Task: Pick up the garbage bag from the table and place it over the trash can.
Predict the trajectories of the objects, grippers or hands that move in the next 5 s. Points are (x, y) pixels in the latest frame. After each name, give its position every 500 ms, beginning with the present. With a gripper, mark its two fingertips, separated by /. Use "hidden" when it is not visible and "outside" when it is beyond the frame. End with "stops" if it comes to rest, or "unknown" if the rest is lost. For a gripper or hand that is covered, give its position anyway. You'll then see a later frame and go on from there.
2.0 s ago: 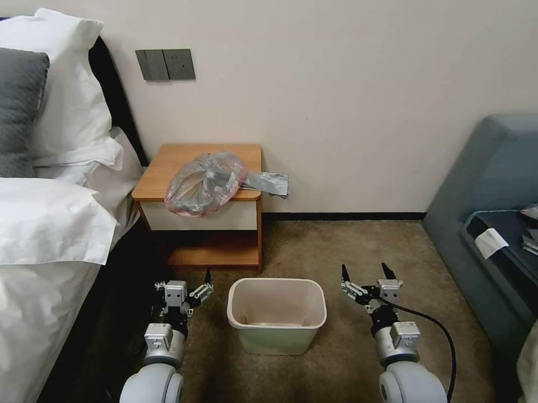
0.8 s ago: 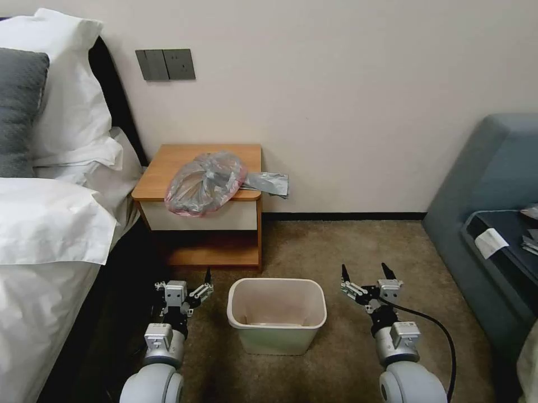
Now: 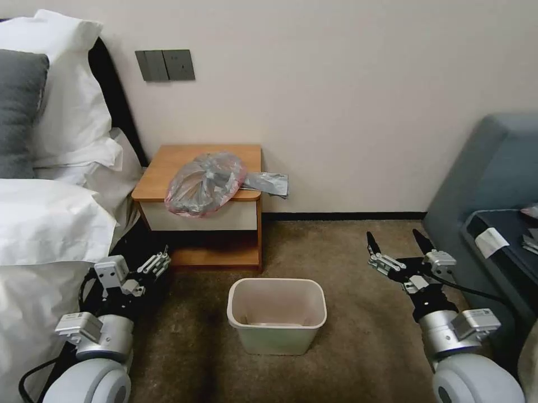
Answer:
gray garbage bag: (216, 183) (216, 183) (216, 183) (216, 183) (216, 183) (215, 182) (214, 183) (221, 210) (234, 253) (236, 282) (236, 302)
robot's left gripper: (126, 240)/(167, 234) (127, 247)/(167, 241) (123, 254)/(162, 247) (123, 258)/(162, 250) (119, 260)/(159, 251) (121, 261)/(160, 253) (121, 261)/(160, 252) (114, 259)/(154, 250) stops
robot's right gripper: (413, 231)/(369, 234) (356, 229)/(325, 226) (301, 208)/(283, 193) (279, 201)/(267, 180) (275, 198)/(264, 179) (271, 185)/(266, 177) (269, 179)/(268, 179) (275, 190)/(274, 190) (285, 242)/(285, 242) (286, 273)/(286, 273) (287, 287)/(287, 287)

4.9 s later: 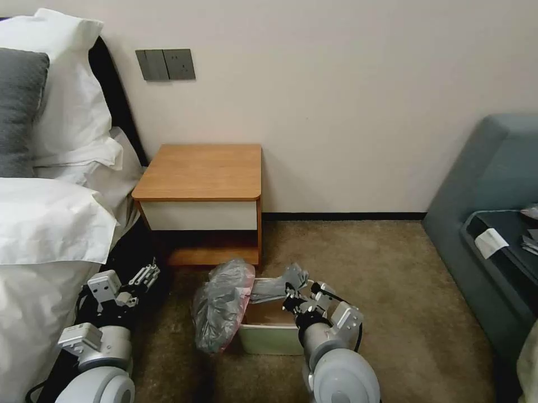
gray garbage bag: (236, 301) (233, 306) (233, 310) (250, 311) (250, 311) (250, 311) (252, 310) (250, 309) (248, 310) (255, 313) (260, 315)
robot's left gripper: (113, 257)/(152, 246) (118, 258)/(156, 247) (129, 257)/(166, 248) (185, 261)/(217, 255) (207, 285)/(241, 281) (205, 295)/(236, 291) (218, 294)/(235, 292) (232, 297)/(233, 297) (234, 303)/(235, 303) (236, 304)/(239, 304) (235, 307)/(244, 307)
robot's right gripper: (287, 285)/(287, 285) (295, 296)/(281, 289) (320, 310)/(286, 297) (354, 282)/(320, 264) (361, 279)/(327, 260) (368, 280)/(334, 260) (378, 282)/(343, 261) (382, 278)/(346, 256) (383, 273)/(346, 253) (387, 270)/(350, 249) (388, 269)/(351, 247)

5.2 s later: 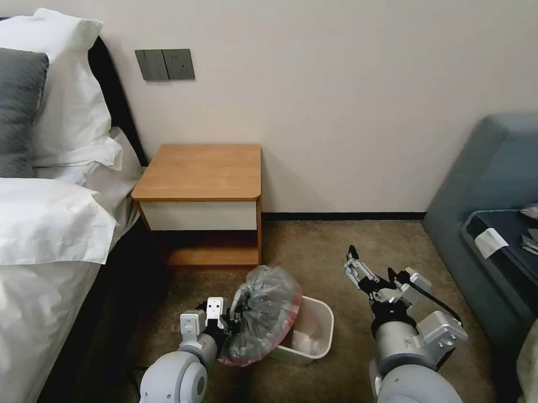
gray garbage bag: (261, 316) (231, 278) (215, 259) (223, 254) (224, 252) (223, 252) (222, 252) (222, 249) (226, 243) stops
pale green trash can: (283, 323) (250, 280) (236, 261) (243, 258) (242, 257) (242, 258) (242, 258) (238, 258) (232, 252) (226, 244) (224, 240)
robot's left gripper: (237, 304)/(240, 304) (203, 272)/(207, 271) (183, 253)/(187, 252) (193, 246)/(197, 246) (192, 243)/(196, 243) (192, 244)/(196, 244) (193, 245)/(196, 245) (187, 244)/(191, 245) (179, 239)/(182, 240) (170, 235)/(173, 235) (164, 240)/(167, 240)
robot's right gripper: (388, 269)/(351, 247) (377, 253)/(341, 235) (305, 235)/(274, 238) (273, 253)/(242, 254) (266, 248)/(236, 250) (257, 242)/(238, 244) (246, 241)/(244, 241) (252, 231)/(252, 231) (283, 220)/(283, 220) (299, 226)/(299, 226) (304, 232)/(298, 233)

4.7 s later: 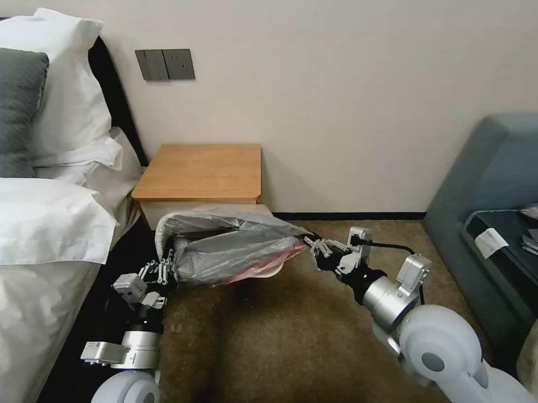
gray garbage bag: (227, 246) (228, 245) (230, 243) (232, 245) (234, 248) (239, 249) (245, 251) (243, 249) (239, 247) (232, 244) (231, 243)
pale green trash can: (223, 240) (224, 240) (225, 240) (228, 242) (230, 243) (235, 246) (240, 248) (237, 246) (234, 243) (228, 240) (227, 239)
robot's left gripper: (165, 235)/(168, 235) (164, 242)/(167, 241) (171, 244)/(174, 243) (173, 245)/(176, 244) (175, 247)/(178, 246) (183, 249)/(186, 248) (184, 247)/(187, 246) (181, 245)/(184, 244) (181, 245)/(184, 244) (169, 242)/(172, 240) (160, 241)/(163, 240)
robot's right gripper: (300, 231)/(300, 231) (312, 236)/(298, 240) (298, 268)/(270, 267) (290, 260)/(260, 261) (291, 253)/(261, 255) (279, 254)/(248, 258) (278, 252)/(247, 255) (269, 248)/(254, 249) (263, 249)/(263, 249) (263, 258)/(262, 258) (265, 264)/(265, 264)

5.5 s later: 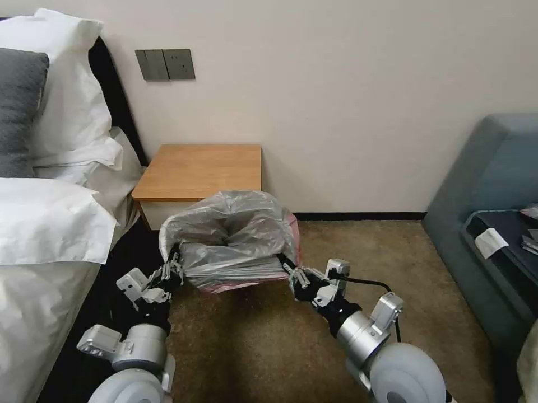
gray garbage bag: (230, 242) (228, 243) (232, 242) (239, 241) (241, 239) (243, 240) (246, 243) (244, 238) stops
pale green trash can: (227, 238) (225, 239) (230, 237) (238, 235) (239, 234) (242, 235) (245, 238) (243, 235) stops
robot's left gripper: (169, 244)/(171, 242) (172, 244)/(175, 243) (169, 244)/(171, 242) (189, 241)/(190, 239) (190, 241)/(191, 240) (193, 244)/(194, 243) (196, 246)/(197, 244) (195, 244)/(197, 243) (197, 244)/(198, 242) stops
robot's right gripper: (280, 255)/(280, 255) (291, 258)/(284, 260) (314, 251)/(289, 265) (321, 230)/(305, 230) (298, 231)/(286, 232) (292, 223)/(280, 225) (291, 217)/(280, 218) (283, 213)/(279, 214) (282, 210)/(282, 210) (288, 197)/(288, 197) (283, 208)/(279, 209)

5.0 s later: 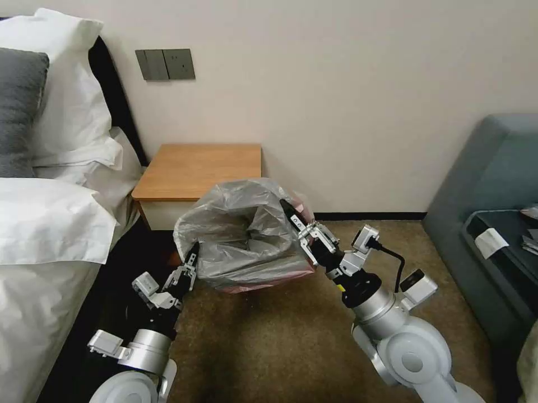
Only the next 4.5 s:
gray garbage bag: (245, 236) (248, 236) (252, 235) (254, 234) (255, 233) (252, 233) (244, 240) (236, 250) (236, 257) (241, 259)
pale green trash can: (243, 233) (247, 233) (251, 233) (251, 232) (251, 230) (250, 231) (244, 237) (236, 249) (236, 257) (241, 259)
robot's left gripper: (200, 244)/(201, 243) (201, 246)/(203, 244) (201, 244)/(203, 243) (200, 237)/(202, 236) (200, 235)/(201, 234) (198, 237)/(199, 236) (192, 240)/(194, 238) (185, 243)/(189, 243) (191, 243)/(194, 243) (198, 244)/(202, 244)
robot's right gripper: (283, 208)/(279, 209) (287, 202)/(286, 202) (292, 195)/(292, 195) (307, 187)/(307, 187) (315, 189)/(315, 189) (324, 192)/(323, 192) (353, 197)/(338, 202) (295, 208)/(264, 241) (261, 240)/(252, 252) (250, 264)/(250, 264)

